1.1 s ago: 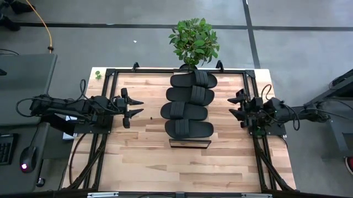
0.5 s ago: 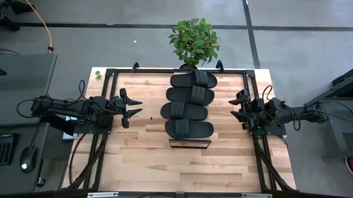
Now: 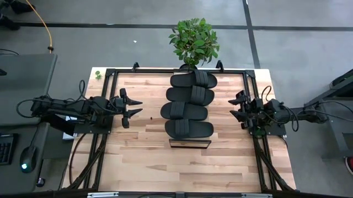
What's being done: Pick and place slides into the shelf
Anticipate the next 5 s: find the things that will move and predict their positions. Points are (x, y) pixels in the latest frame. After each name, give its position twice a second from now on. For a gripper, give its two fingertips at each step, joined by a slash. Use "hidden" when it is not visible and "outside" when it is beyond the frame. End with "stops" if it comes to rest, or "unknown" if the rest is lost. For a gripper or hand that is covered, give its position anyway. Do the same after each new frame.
robot's right gripper: (229, 111)/(227, 102) (229, 111)/(227, 102) (228, 111)/(226, 102) (227, 111)/(226, 102) (226, 110)/(225, 101) (226, 110)/(225, 101) (221, 114)/(220, 106) (218, 119)/(217, 111) stops

